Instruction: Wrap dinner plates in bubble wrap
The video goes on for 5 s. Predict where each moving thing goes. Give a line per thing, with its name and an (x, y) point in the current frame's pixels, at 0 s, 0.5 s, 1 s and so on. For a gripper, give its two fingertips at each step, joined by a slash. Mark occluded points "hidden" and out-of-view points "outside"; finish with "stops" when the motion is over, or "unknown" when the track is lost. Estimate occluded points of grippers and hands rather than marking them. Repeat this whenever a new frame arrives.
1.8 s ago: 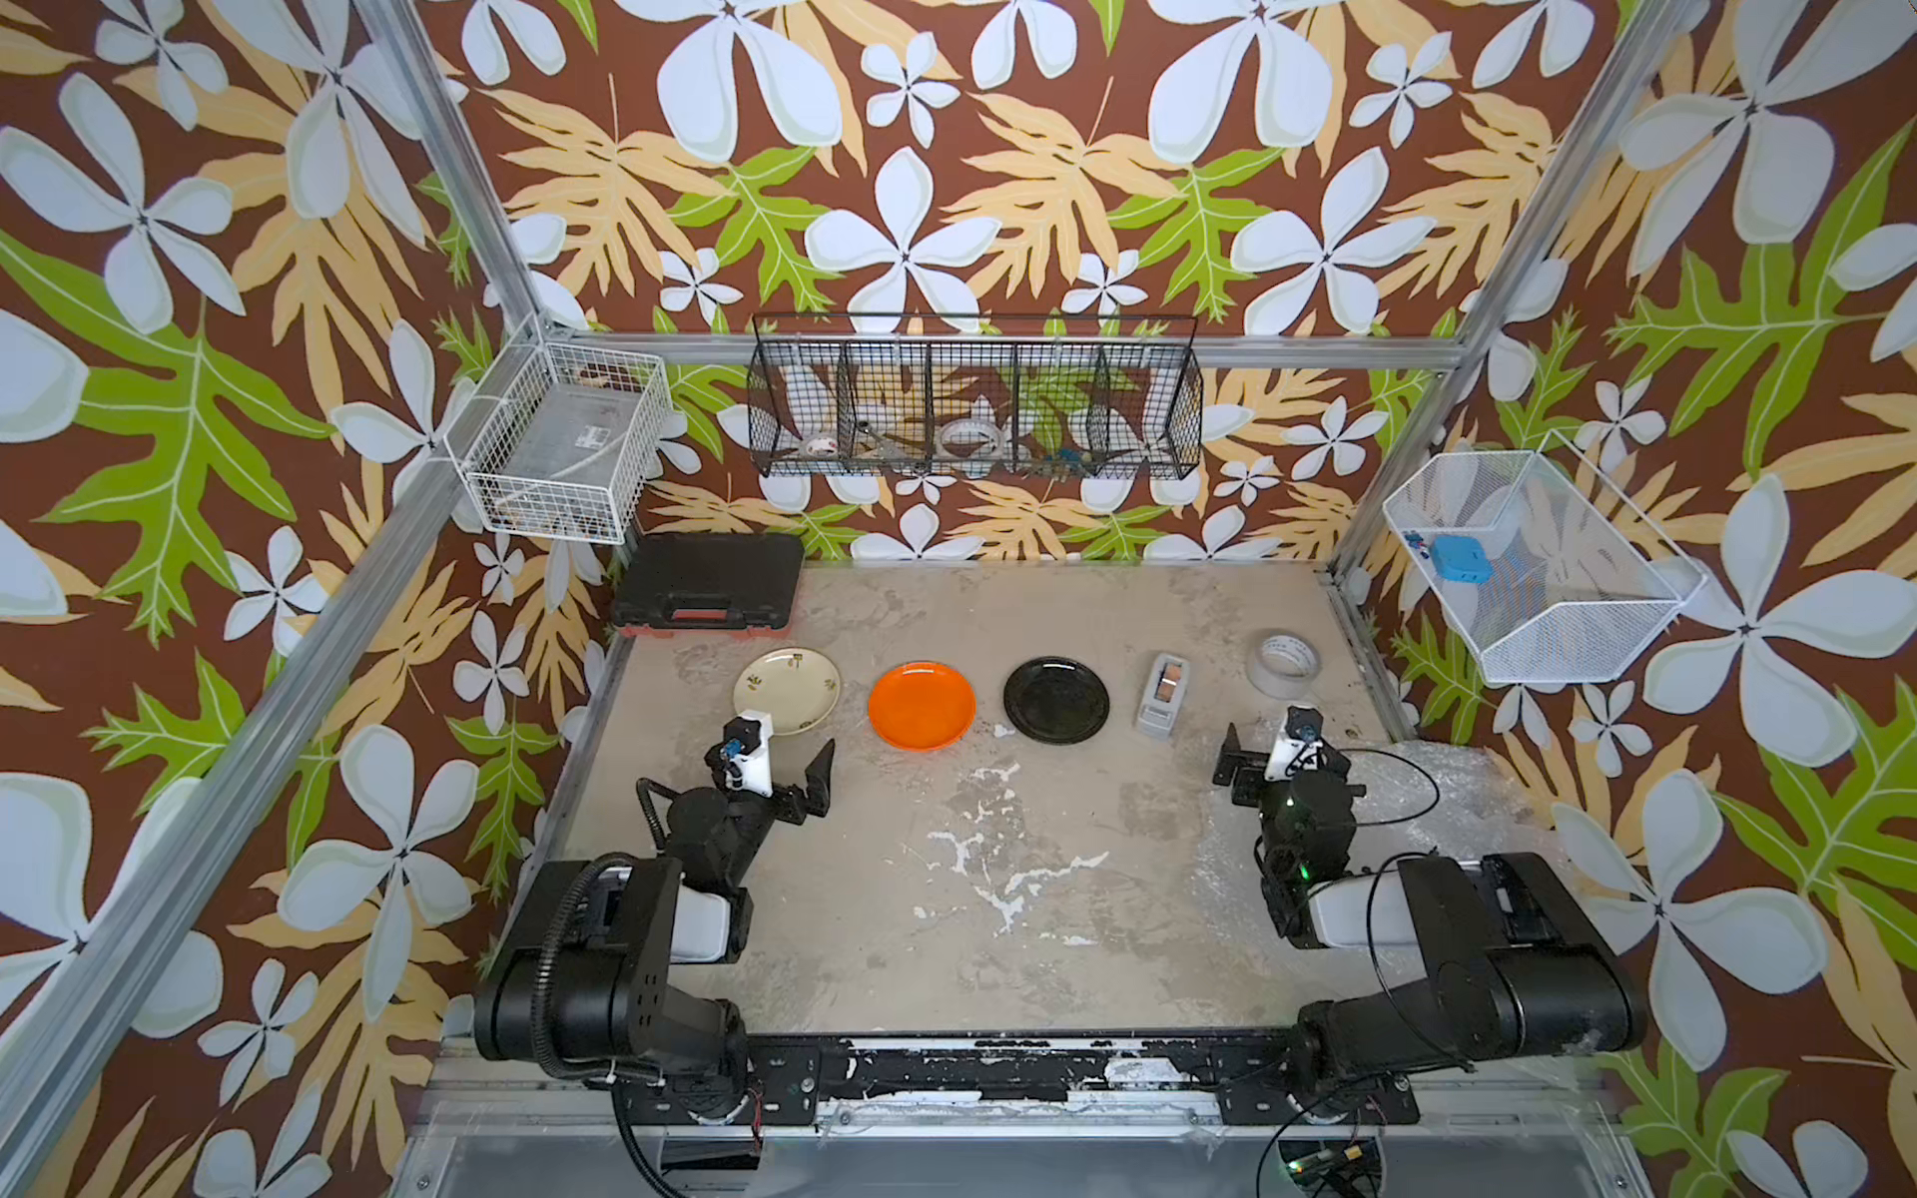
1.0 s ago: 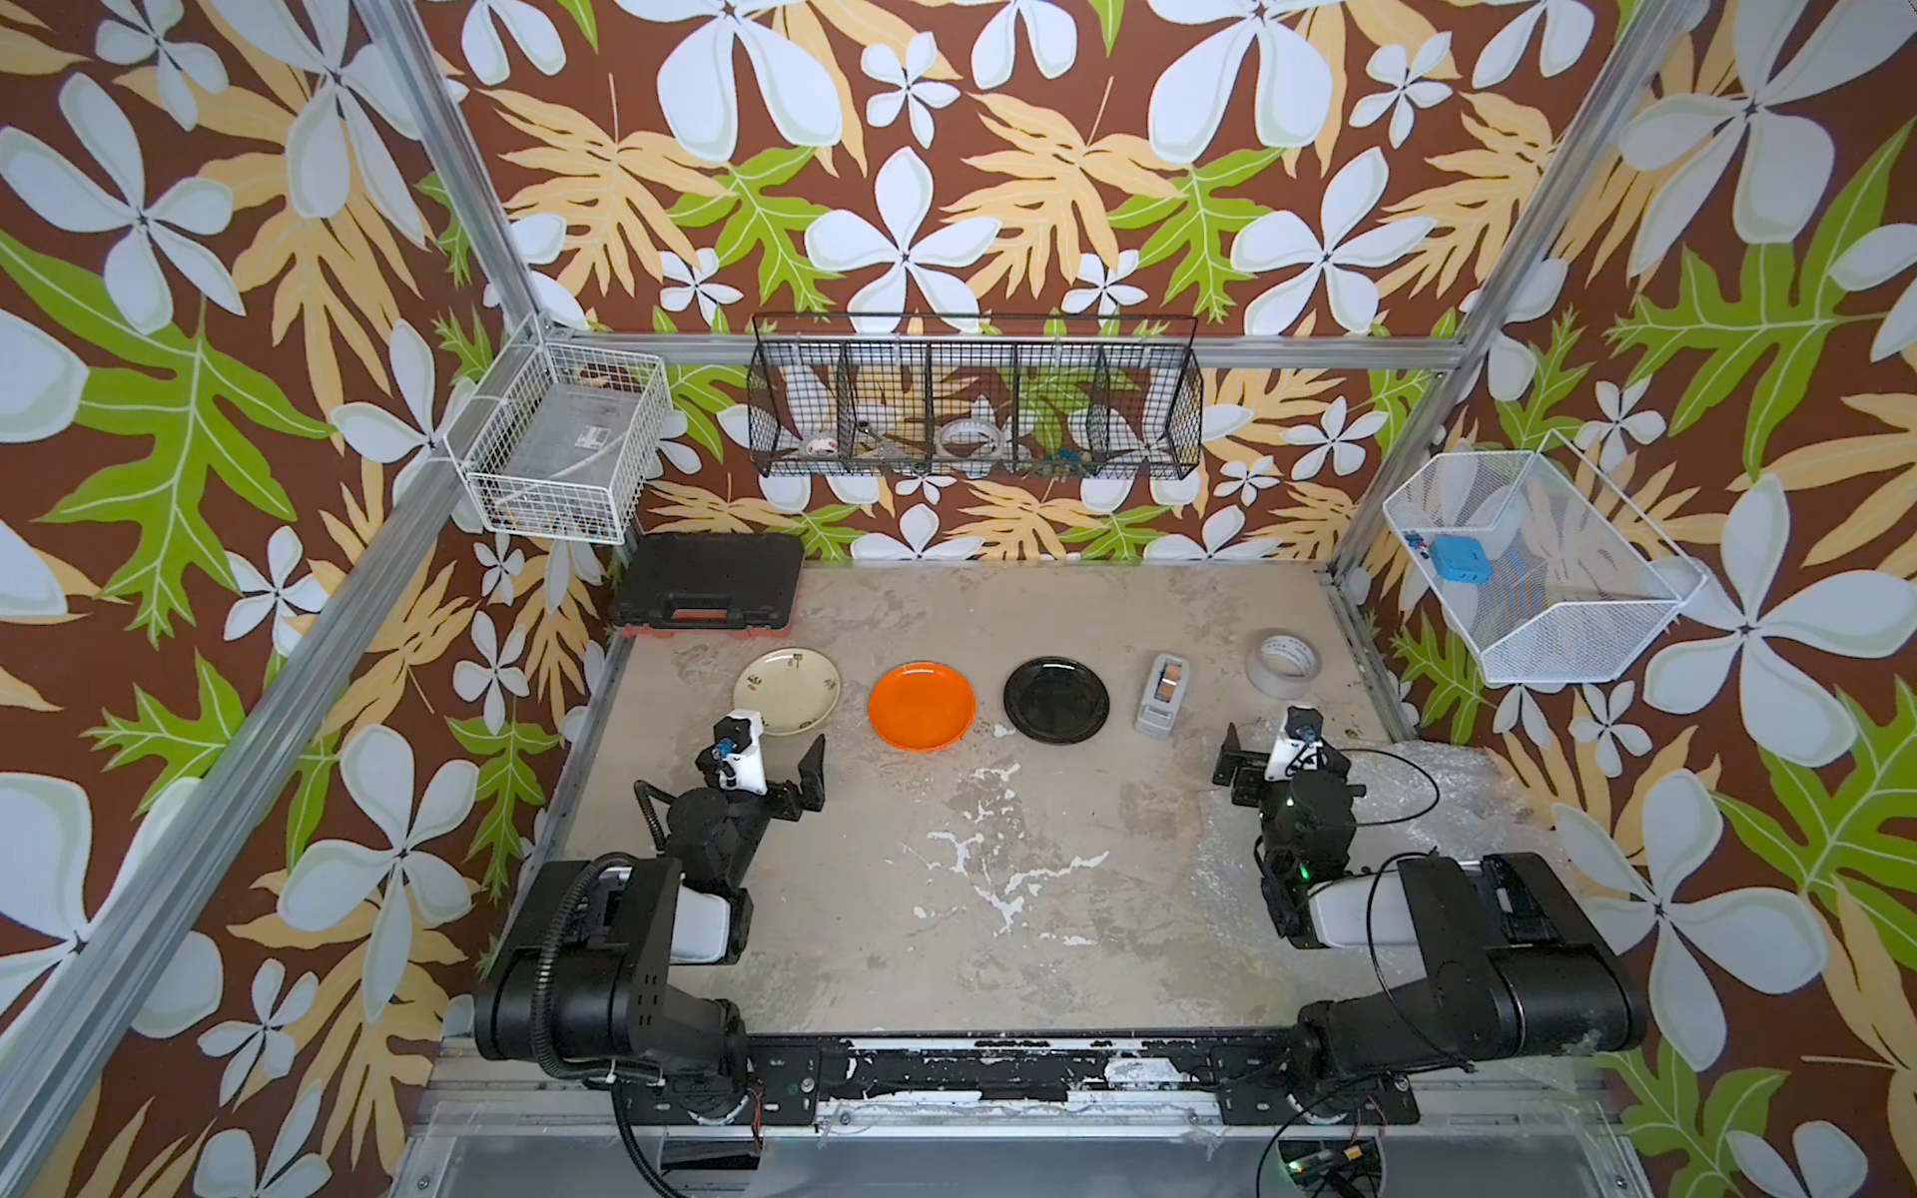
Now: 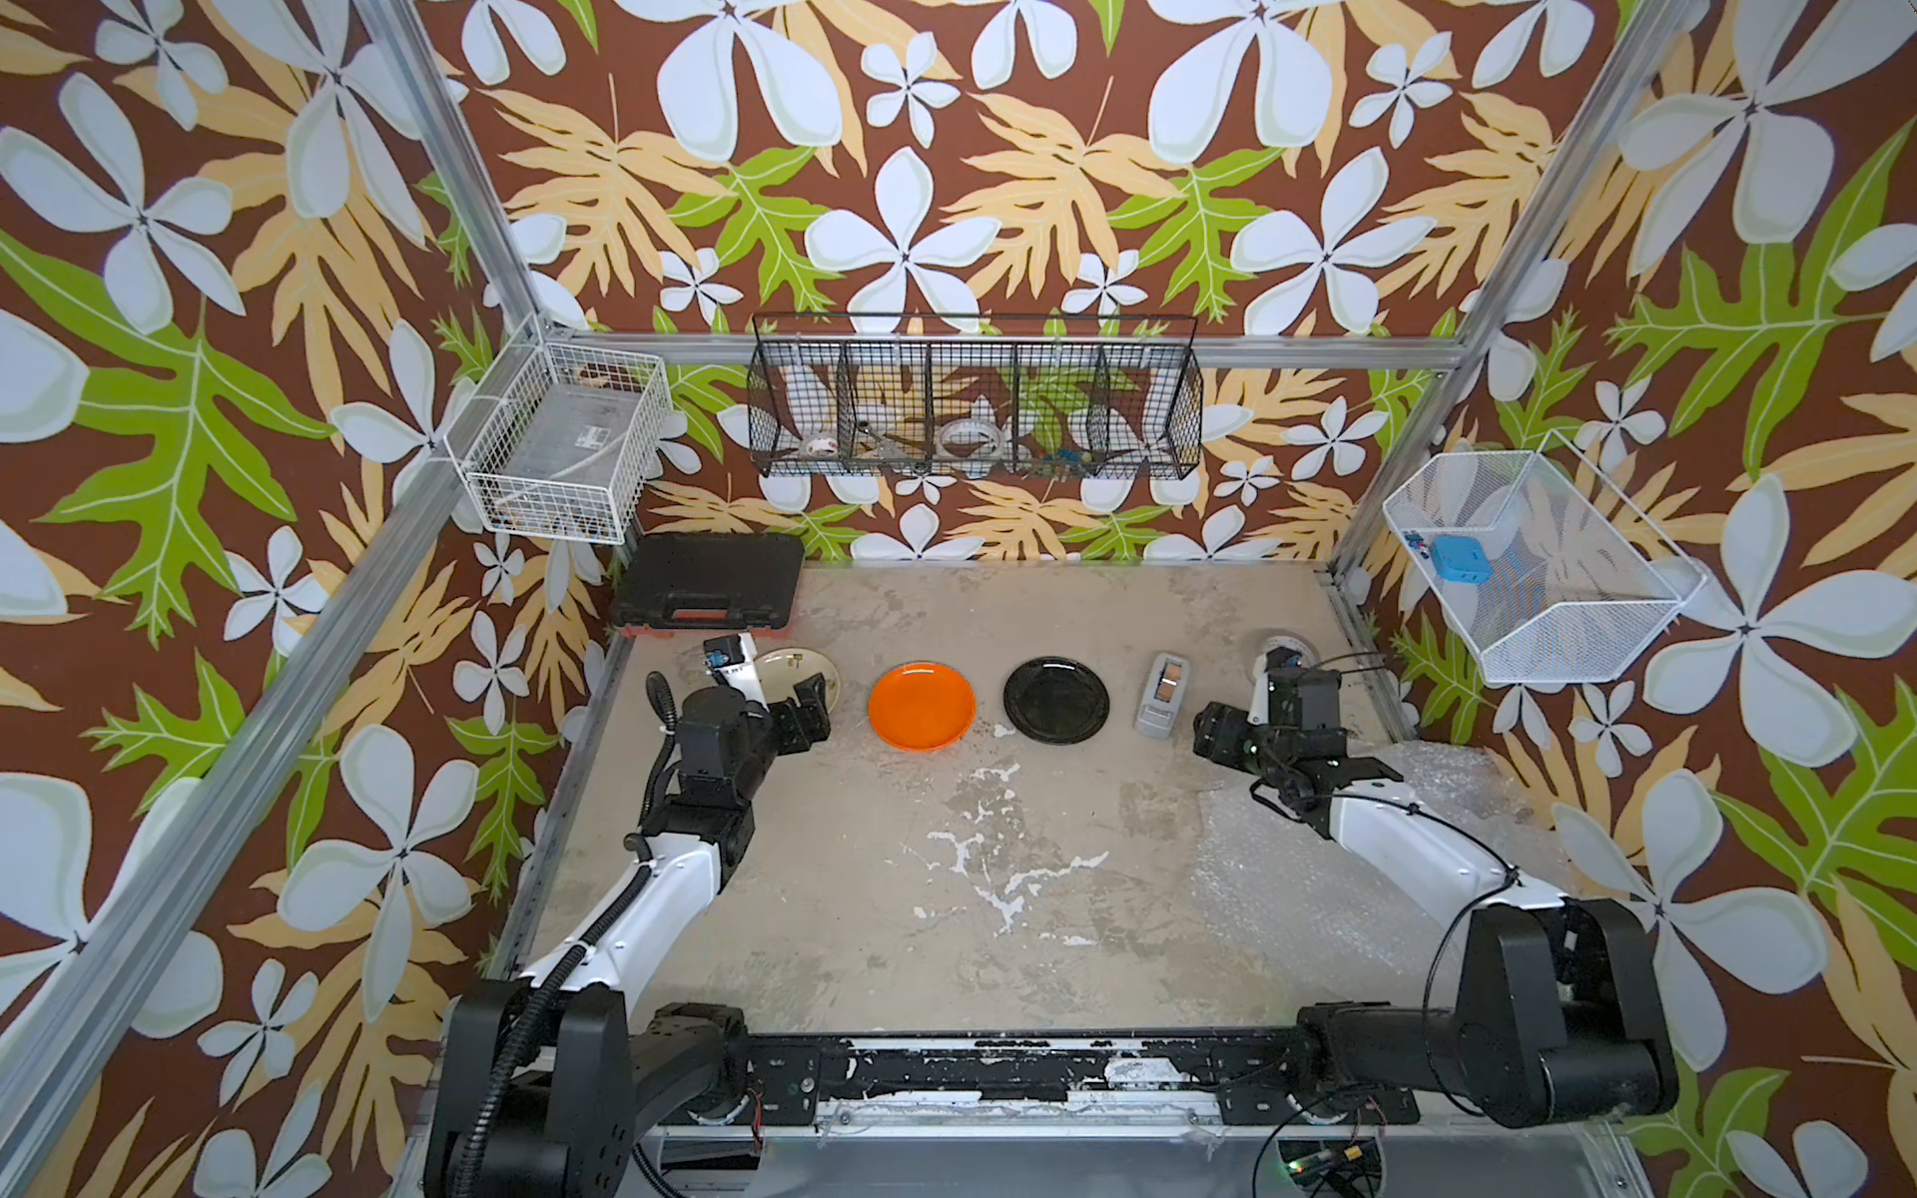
bubble wrap sheet: (1384, 893) (1384, 893) (1378, 893) (1295, 888) (1228, 882) (1204, 867) (1082, 830) (918, 782) (770, 732) (720, 721) (717, 733)
stack of bubble wrap sheets: (1384, 893) (1384, 893) (1378, 893) (1295, 888) (1228, 882) (1204, 867) (1082, 830) (918, 782) (770, 732) (716, 717) (706, 723)
robot's left gripper: (758, 687)/(818, 676) (793, 716)/(847, 704) (803, 722)/(857, 711) (921, 772)/(965, 767) (1006, 852)/(1048, 843) (1077, 847)/(1106, 844) (1017, 814)/(1018, 814) (780, 750)/(781, 750) (650, 684)/(651, 683) (590, 688)/(630, 665) (675, 711)/(717, 688)
robot's right gripper: (1198, 717)/(1249, 733) (1219, 771)/(1263, 786) (1200, 783)/(1249, 800) (1053, 783)/(1089, 799) (1194, 741)/(1238, 769) (1276, 767)/(1319, 806) (1250, 759)/(1292, 789) (1239, 745)/(1279, 773) (1130, 730)/(1166, 745) (940, 751)/(967, 753) (811, 714)/(840, 714)

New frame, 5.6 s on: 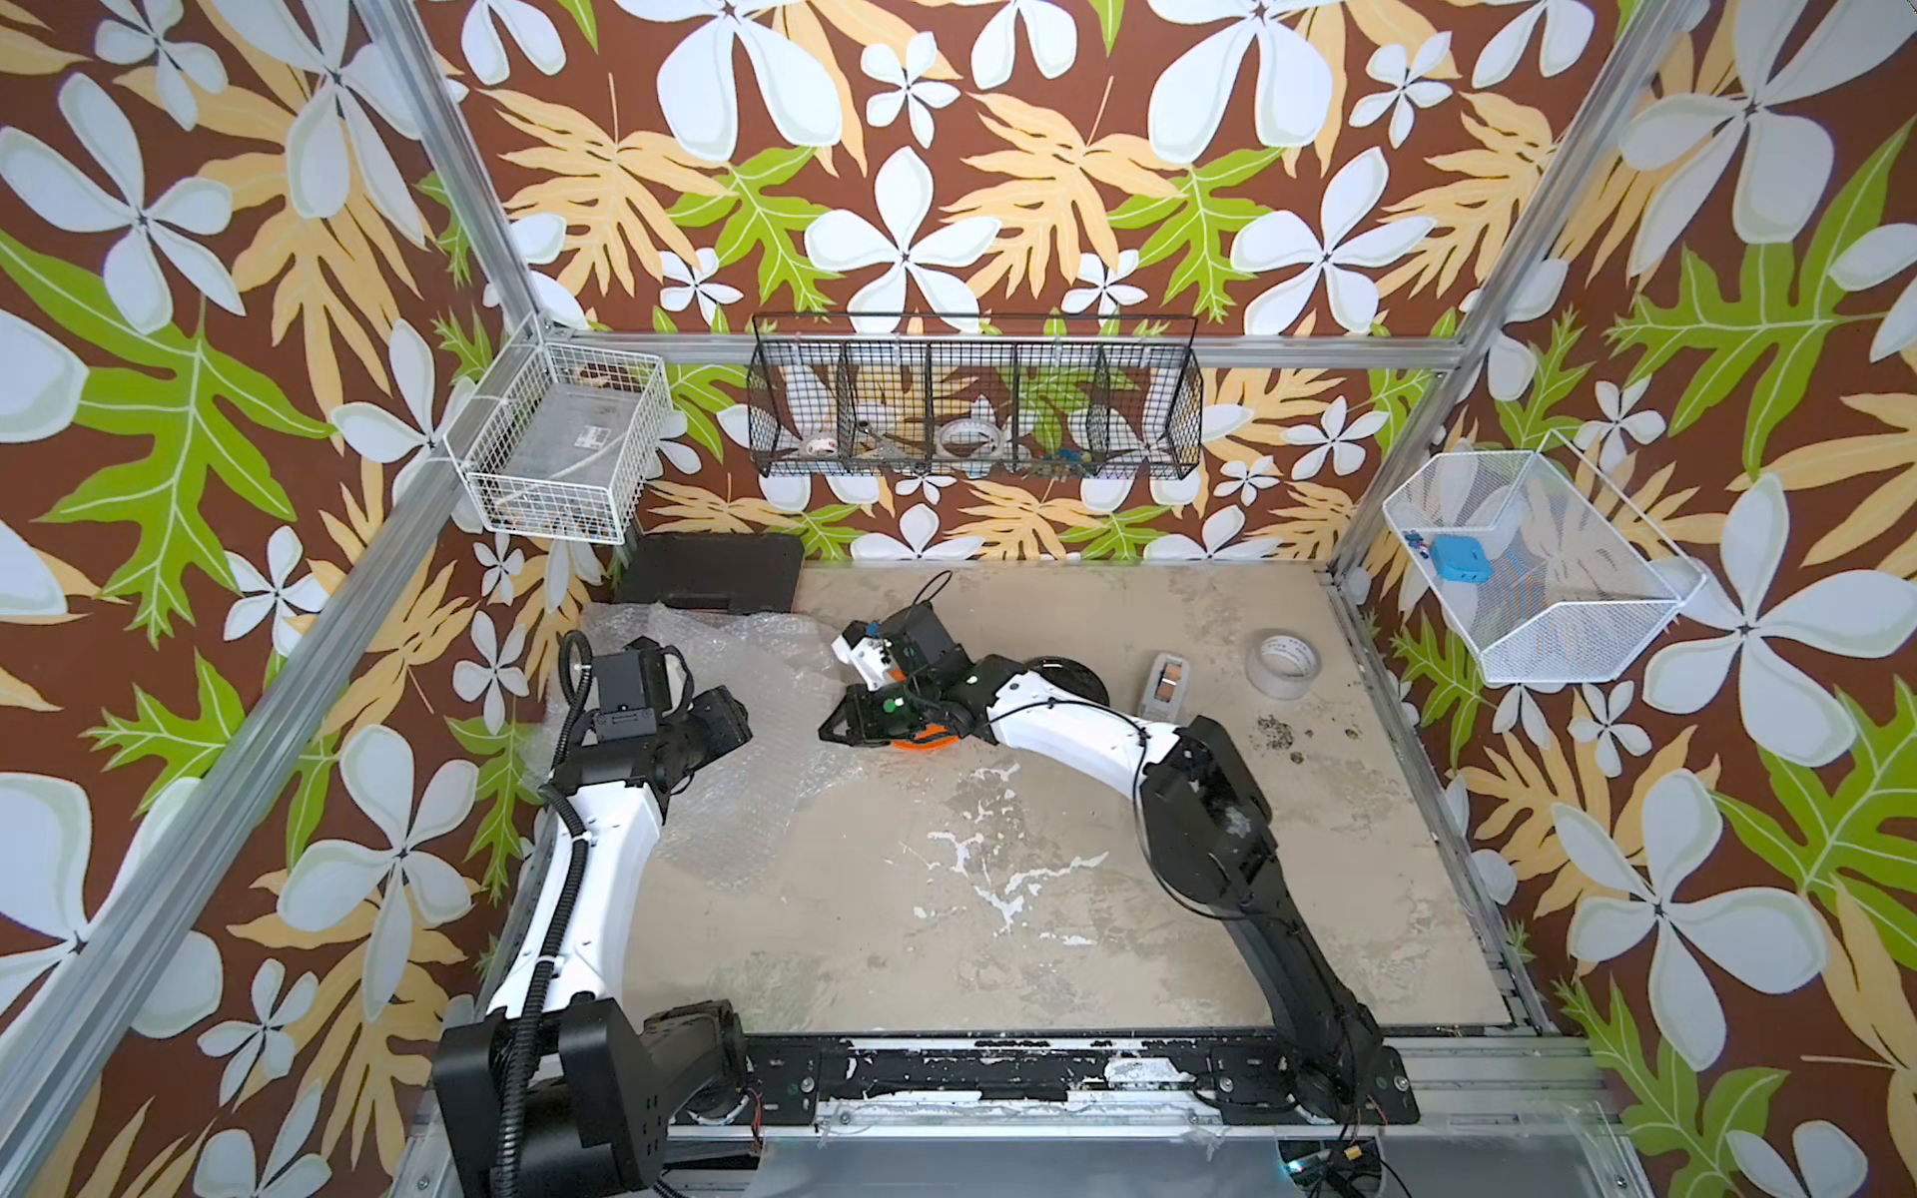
bubble wrap sheet: (713, 749) (852, 825) (992, 840) (1021, 836) (1021, 842) (1024, 870) stops
robot's left gripper: (705, 732)/(744, 709) (772, 713)/(809, 698) (841, 778)/(871, 771) (869, 768)/(897, 763) (916, 813)/(942, 810) (909, 861)/(935, 857) (903, 777)/(929, 776) (880, 778)/(906, 776) (894, 727)/(920, 723) (901, 785)/(927, 780) (902, 794)/(928, 789)
robot's right gripper: (819, 735)/(820, 735) (1015, 819)/(1017, 819) (1141, 804)/(1143, 804) (1145, 743)/(1175, 744) (1091, 777)/(1114, 783) (1104, 816)/(1128, 823) (1089, 755)/(1109, 763) (1117, 753)/(1134, 763) (1111, 711)/(1127, 724) (1090, 713)/(1105, 731) (1085, 712)/(1096, 725)

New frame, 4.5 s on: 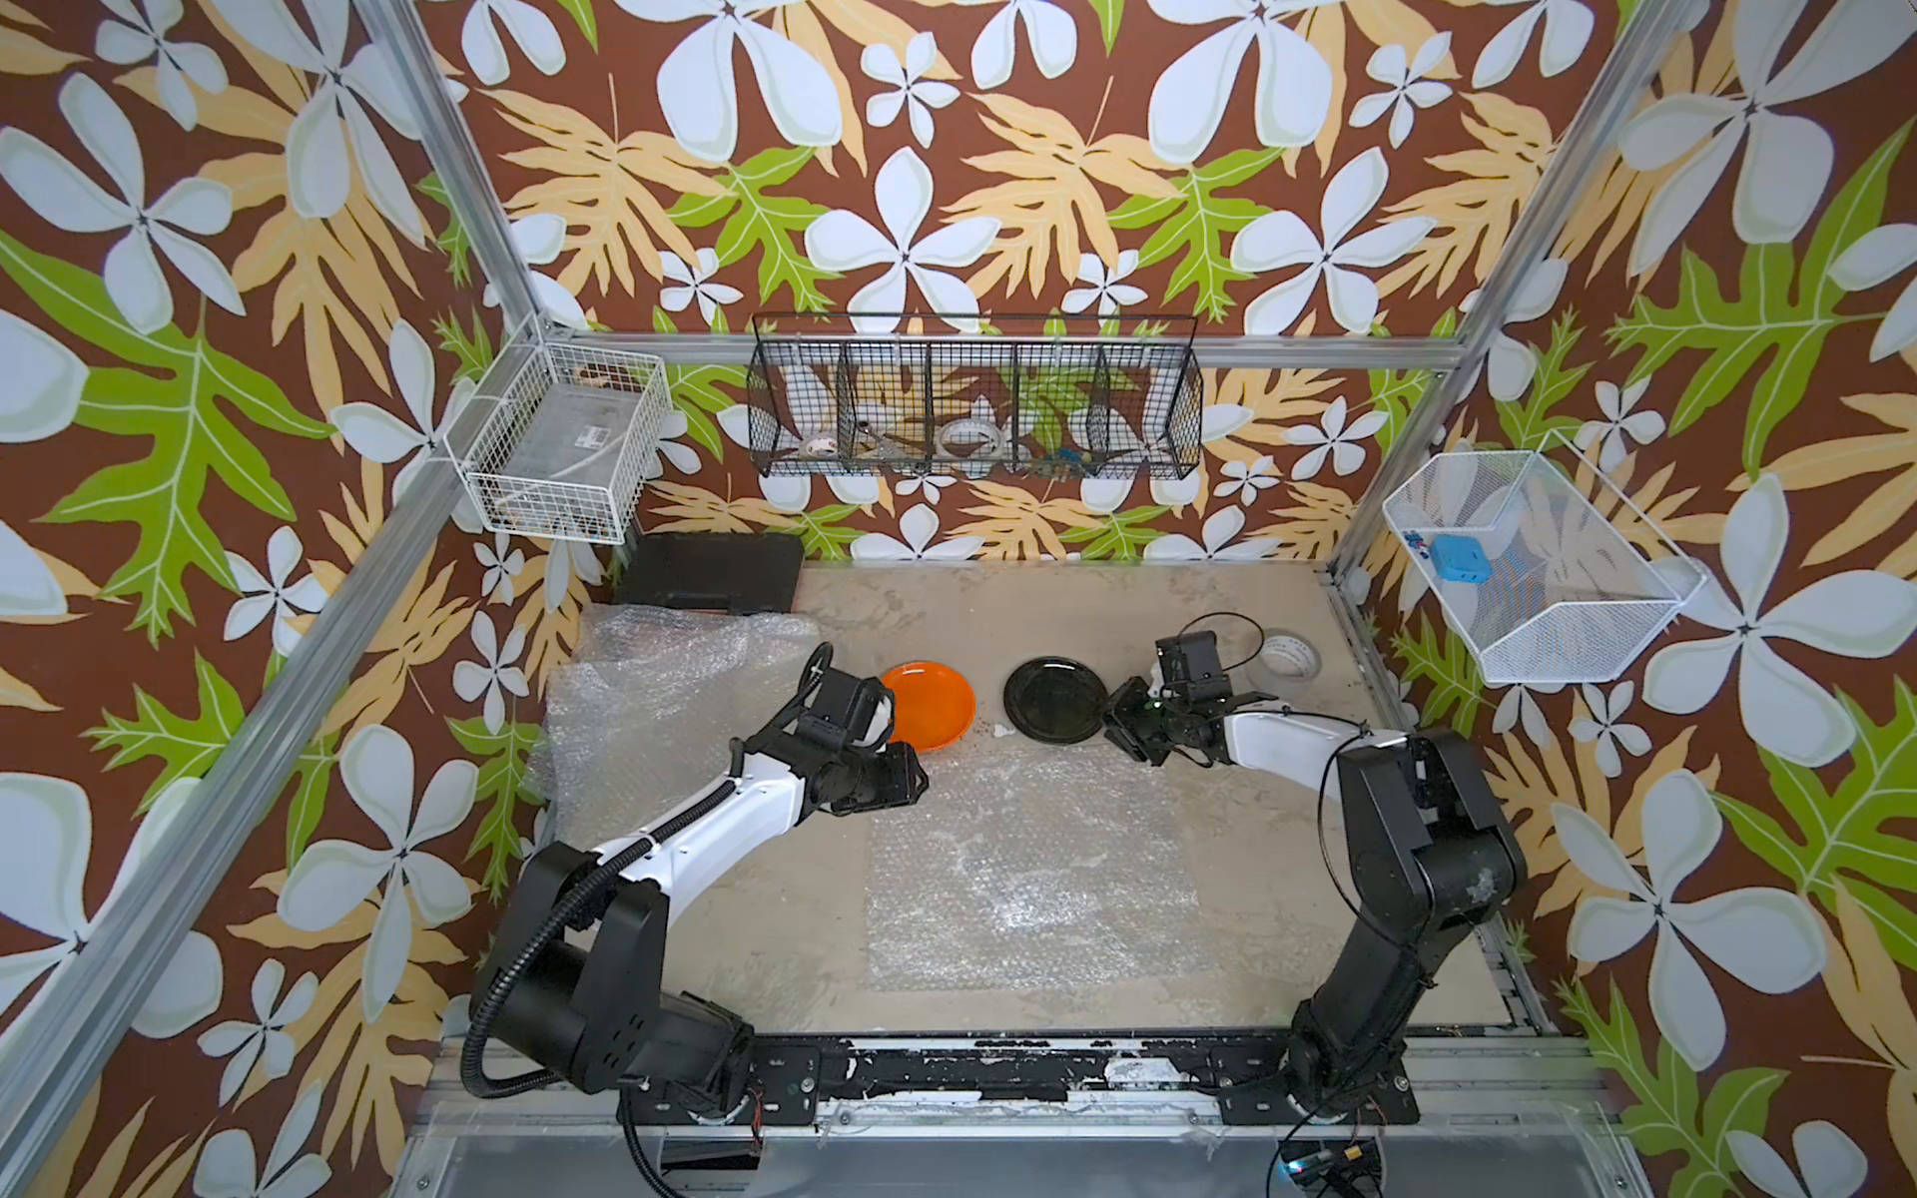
black plate: (1054, 698) (1054, 698) (1056, 688) (1060, 696) (1052, 783) (1034, 853) stops
robot's left gripper: (901, 785)/(927, 780) (902, 794)/(928, 789) (900, 791)/(926, 786) (901, 793)/(927, 788) (903, 842)/(928, 836) (900, 847)/(925, 841) (900, 818)/(925, 812) (894, 874)/(915, 866) stops
robot's right gripper: (1090, 713)/(1105, 731) (1085, 712)/(1096, 725) (1089, 715)/(1091, 718) (1101, 704)/(1102, 705) (1104, 789)/(1104, 790) (1076, 852)/(1076, 852) (1063, 819)/(1088, 818) (1042, 977)/(1041, 934) (1087, 999)/(1078, 953) (1076, 970)/(1074, 957) (1061, 963)/(1061, 960)

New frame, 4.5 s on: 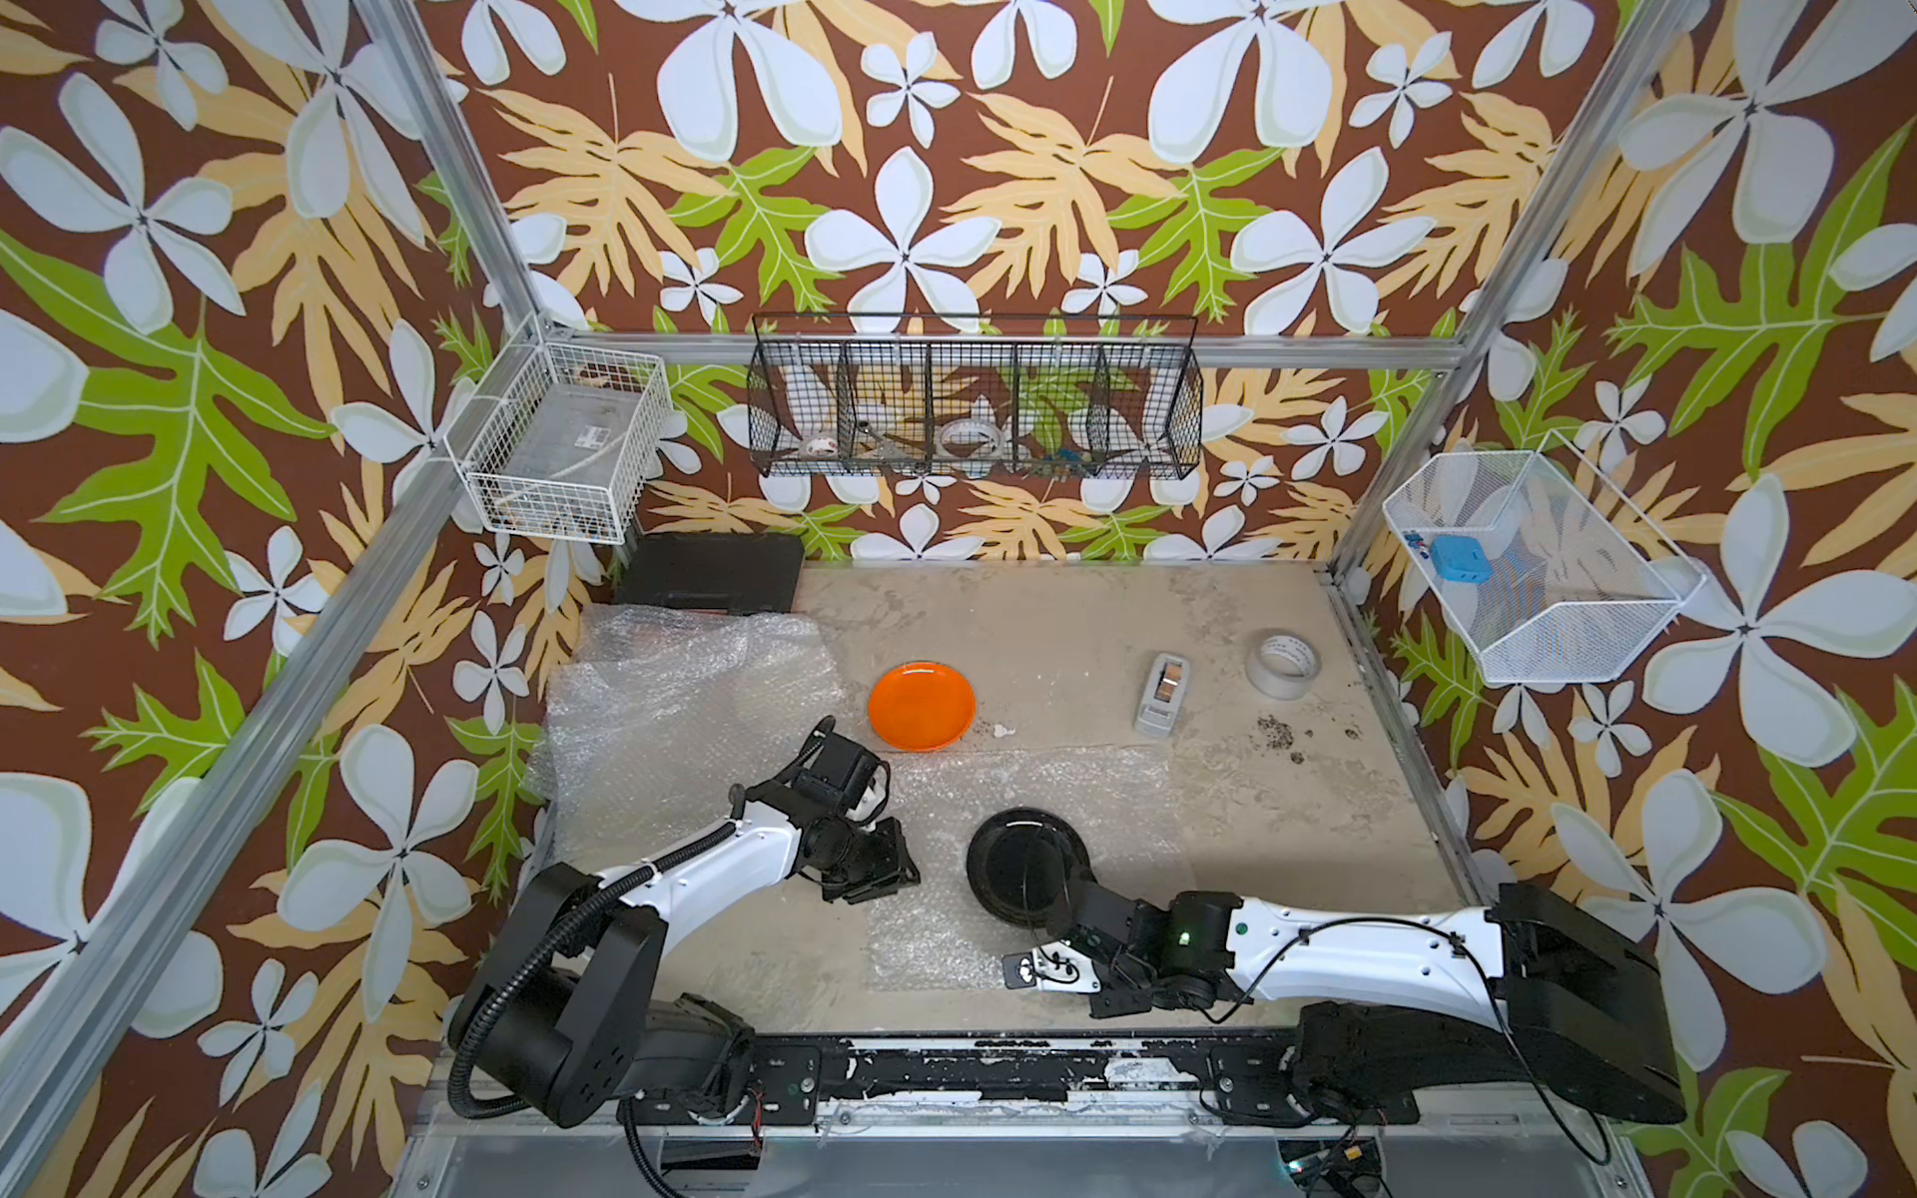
robot's left gripper: (900, 887)/(920, 879) (905, 874)/(925, 866) (895, 935)/(930, 925) (953, 865)/(984, 880) (944, 829)/(962, 864) (929, 806)/(956, 841) (923, 805)/(953, 842) (941, 820)/(965, 859) (967, 881)/(976, 934) (973, 901)/(979, 944) (990, 917)/(990, 918)
robot's right gripper: (1076, 970)/(1074, 957) (1061, 963)/(1061, 960) (1054, 935)/(1054, 932) (1054, 912)/(1054, 910) (1048, 970)/(1047, 945) (1046, 1005)/(1042, 949) (1047, 967)/(1049, 923) (1054, 923)/(1056, 910) (1051, 914)/(1051, 911) (1051, 911)/(1052, 909) (1068, 916)/(1070, 907)

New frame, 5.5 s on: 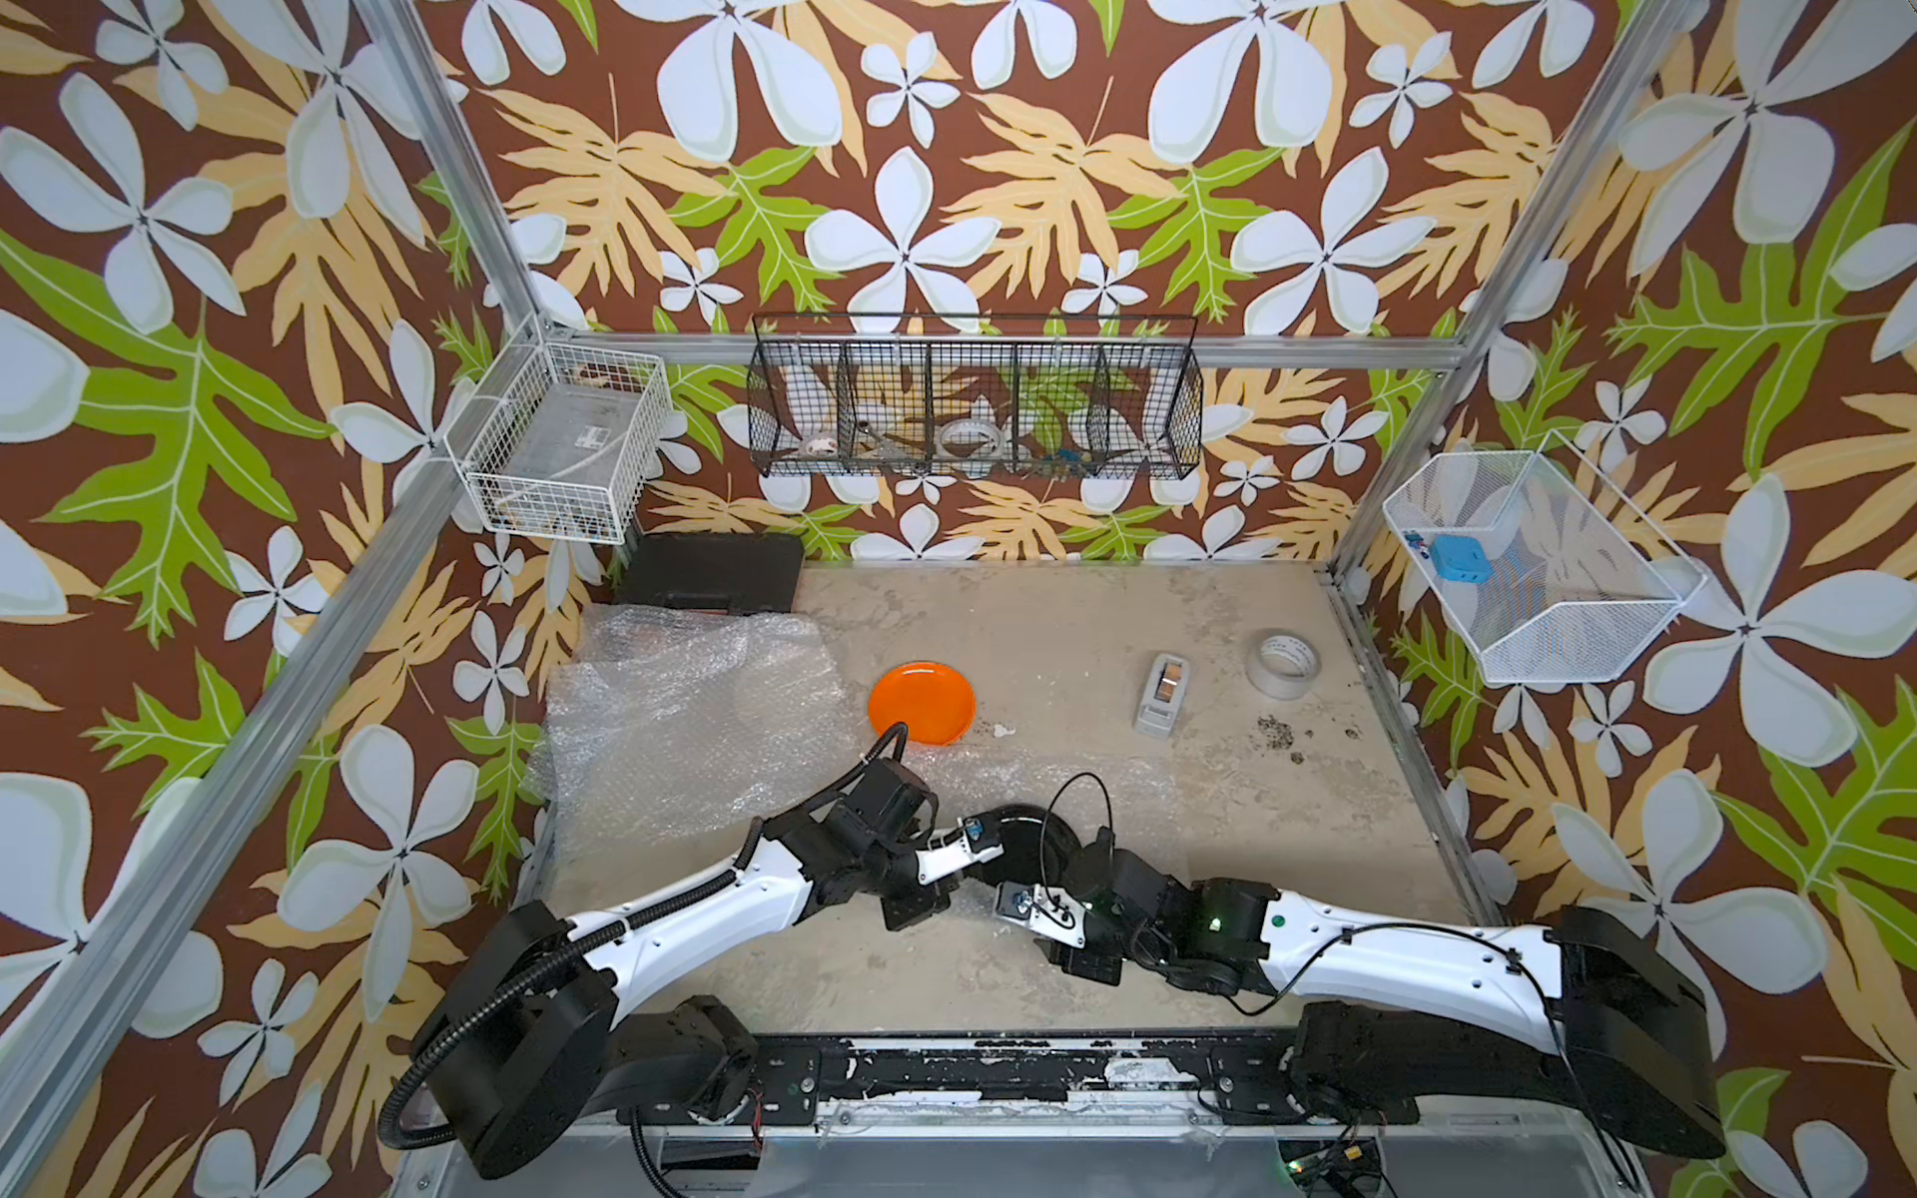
black plate: (1024, 857) (1021, 854) (1019, 851) (1020, 843) (1026, 835) (1035, 827) (1039, 816) stops
bubble wrap sheet: (1027, 833) (1024, 830) (1022, 825) (1023, 816) (1030, 807) (1037, 798) stops
robot's left gripper: (957, 887)/(957, 887) (947, 875)/(947, 875) (951, 833)/(962, 862) (993, 809)/(1011, 835) (1024, 852)/(1029, 854) stops
robot's right gripper: (1039, 939)/(1045, 899) (1044, 911)/(1047, 898) (1044, 890)/(1044, 888) (1048, 871)/(1048, 870) (1048, 866)/(1050, 865) (1046, 853)/(1047, 852) (1048, 843)/(1049, 842) (1065, 826)/(1091, 820) (1069, 878)/(1095, 886) (1137, 858)/(1167, 884) (1158, 839)/(1181, 858)

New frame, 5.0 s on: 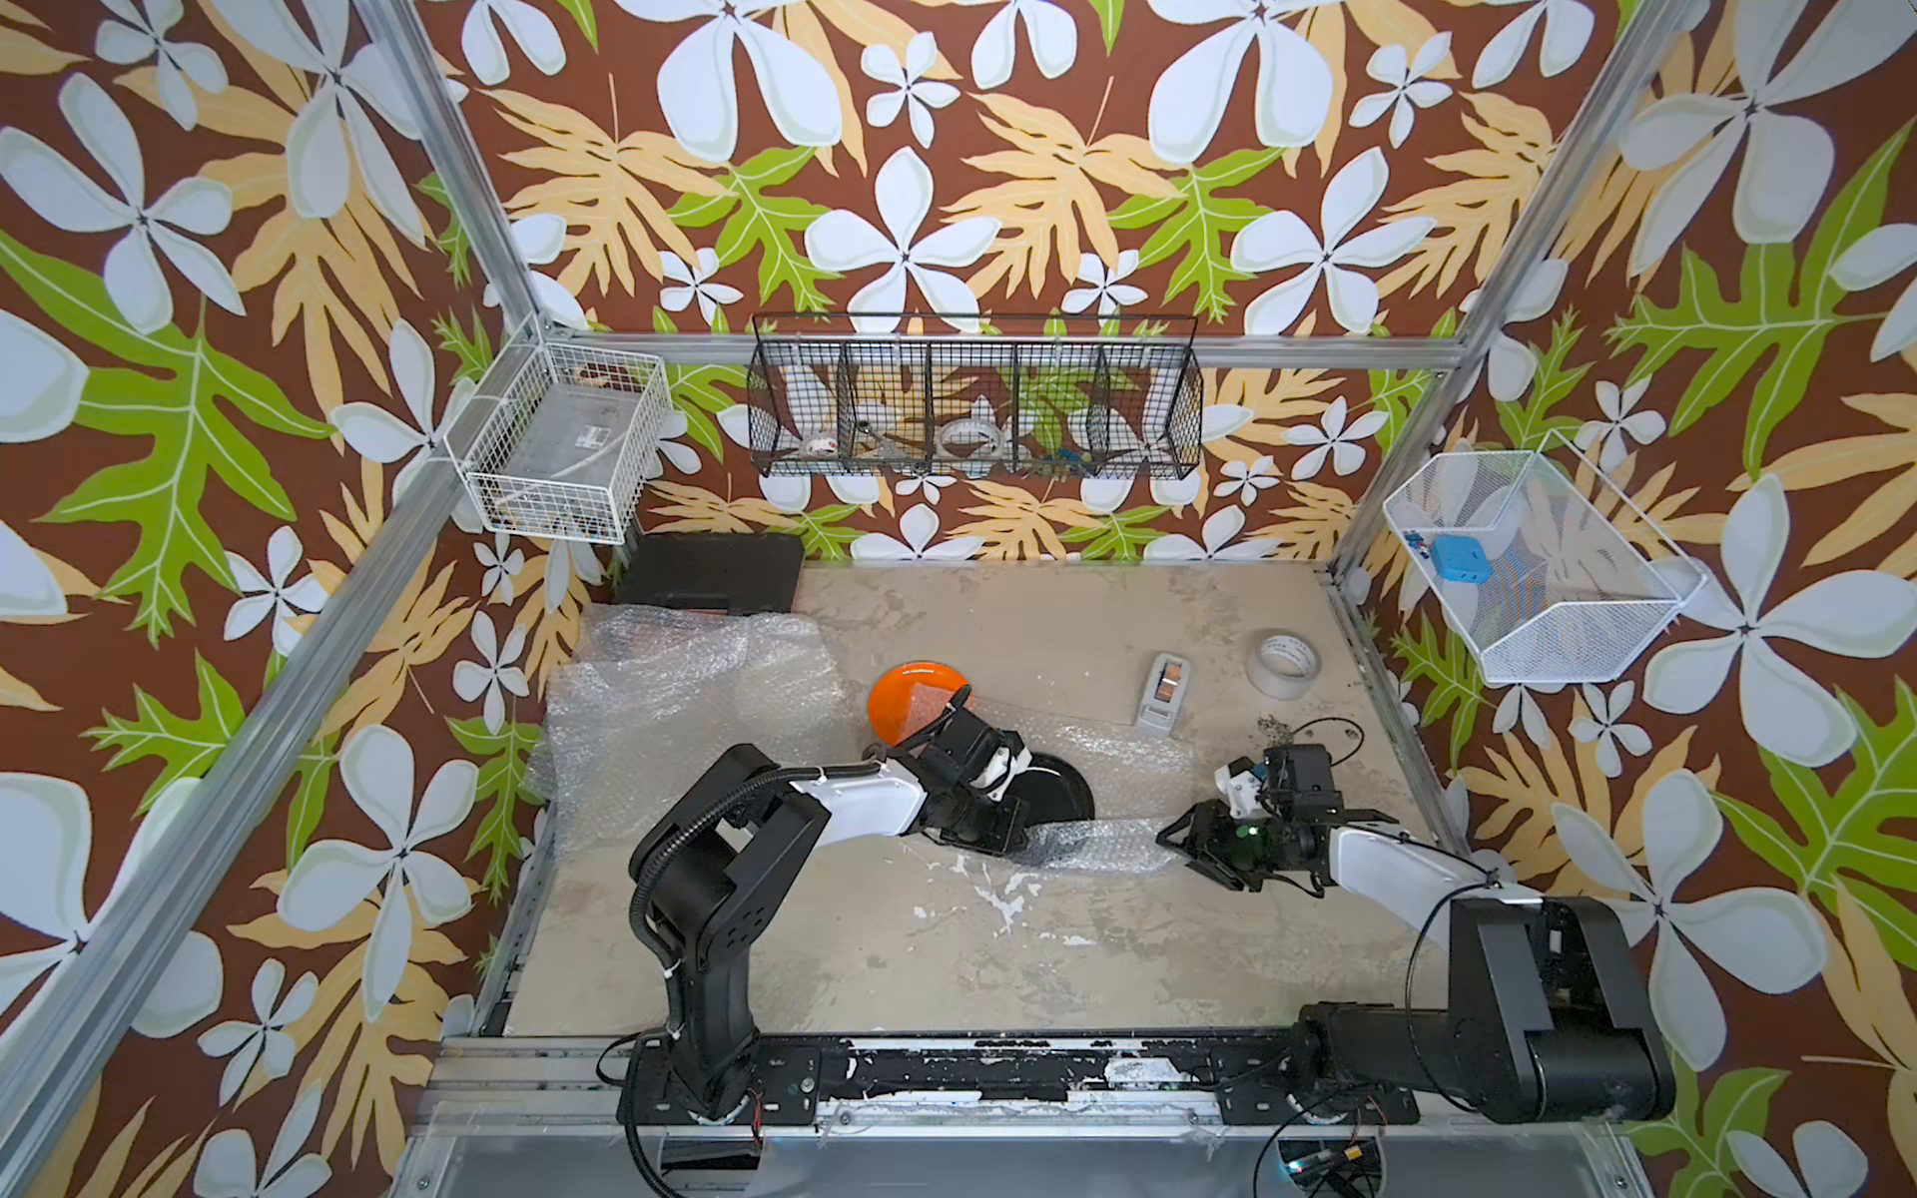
black plate: (1039, 809) (1039, 809) (1036, 809) (1024, 809) (1009, 806) stops
bubble wrap sheet: (1039, 788) (1036, 788) (1021, 786) (988, 785) (970, 788) stops
robot's left gripper: (1024, 843)/(1024, 843) (1026, 843)/(1026, 843) (1024, 843)/(1024, 843) (1024, 845)/(1025, 845) (1015, 840)/(1015, 840) (990, 826)/(991, 826) (987, 821)/(988, 821) (1015, 784)/(1015, 784) (1003, 800)/(1003, 800) (1008, 768)/(1008, 768) (1010, 838)/(1011, 838)
robot's right gripper: (1159, 840)/(1181, 858) (1167, 848)/(1168, 848) (1115, 802)/(1115, 802) (1030, 785)/(1030, 785) (1002, 811)/(1003, 811) (1009, 820)/(1009, 821) (988, 829)/(989, 830) (988, 831)/(989, 832) (1008, 802)/(1021, 810) (1017, 842)/(1018, 842) (1022, 831)/(1023, 831)

